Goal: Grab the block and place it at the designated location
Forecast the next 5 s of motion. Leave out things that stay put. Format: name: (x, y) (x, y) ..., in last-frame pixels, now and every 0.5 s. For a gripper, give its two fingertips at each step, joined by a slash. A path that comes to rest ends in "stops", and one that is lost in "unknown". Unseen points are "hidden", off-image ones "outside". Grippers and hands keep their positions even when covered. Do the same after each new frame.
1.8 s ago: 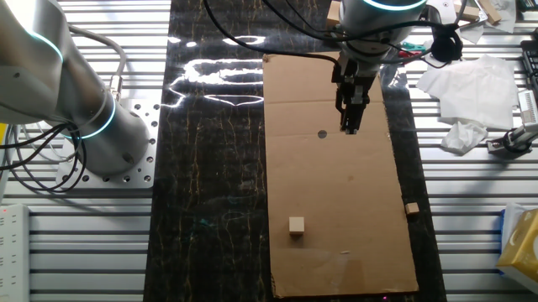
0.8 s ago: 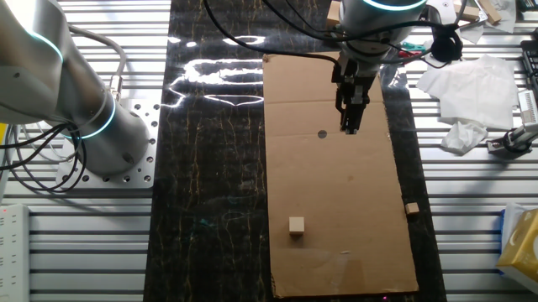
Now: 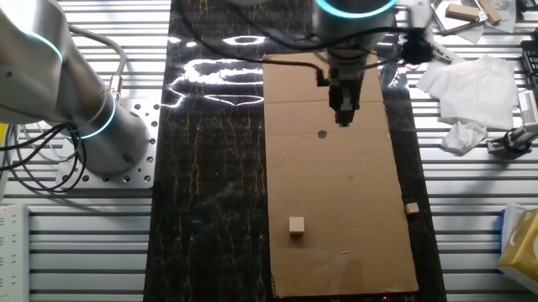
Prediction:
gripper: (339, 93)/(341, 121) (343, 103)/(344, 110) (343, 106)/(343, 106) (344, 105)/(344, 105) (345, 104)/(345, 104) (349, 102)/(349, 102) (352, 99)/(352, 99) stops

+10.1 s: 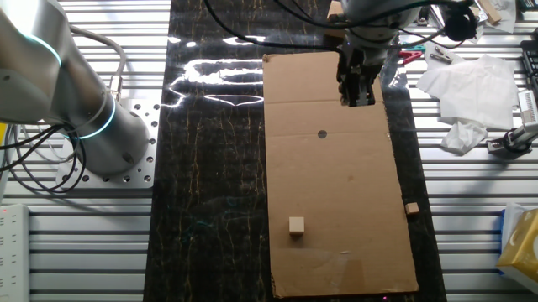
gripper: (345, 103)/(345, 103) (343, 107)/(343, 107) (345, 109)/(345, 109) (342, 113)/(342, 113) (338, 116)/(338, 116) (339, 118)/(339, 118) (340, 120)/(340, 120) (339, 122)/(339, 122) (340, 123)/(340, 123) (339, 121)/(340, 127) (338, 123)/(340, 132)

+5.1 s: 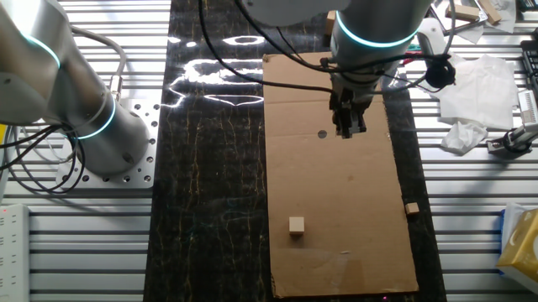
gripper: (338, 124)/(340, 133) (336, 131)/(338, 140) (334, 133)/(336, 142) (331, 130)/(335, 147) (328, 134)/(332, 151) (329, 136)/(332, 153) (331, 136)/(335, 153) (341, 133)/(346, 150) (347, 131)/(352, 149) (352, 131)/(357, 148) (356, 132)/(360, 150)

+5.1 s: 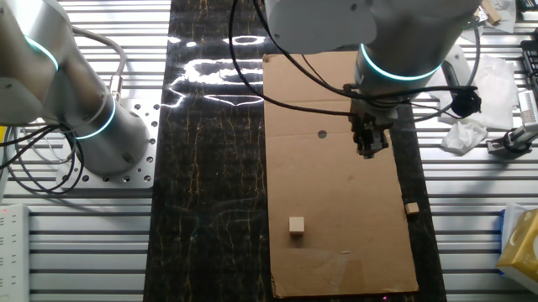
gripper: (356, 133)/(360, 150) (357, 134)/(360, 152) (355, 145)/(357, 154) (354, 149)/(355, 158) (352, 147)/(354, 165) (351, 149)/(353, 168) (348, 153)/(350, 172) (343, 156)/(345, 174) (339, 159)/(341, 178) (336, 164)/(338, 183) (333, 165)/(334, 184)

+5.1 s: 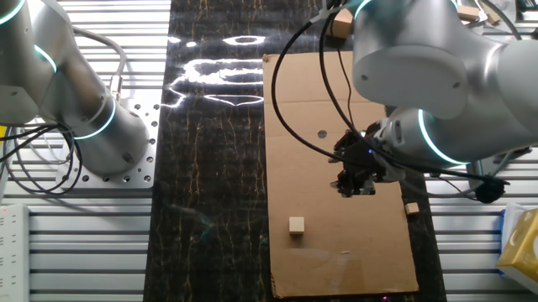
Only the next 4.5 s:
gripper: (332, 166)/(334, 185) (329, 168)/(330, 187) (325, 171)/(327, 190) (325, 173)/(327, 192) (321, 179)/(323, 198) (320, 180)/(322, 199) (316, 181)/(318, 200) (315, 181)/(317, 200) (312, 182)/(315, 200) (309, 182)/(313, 201)

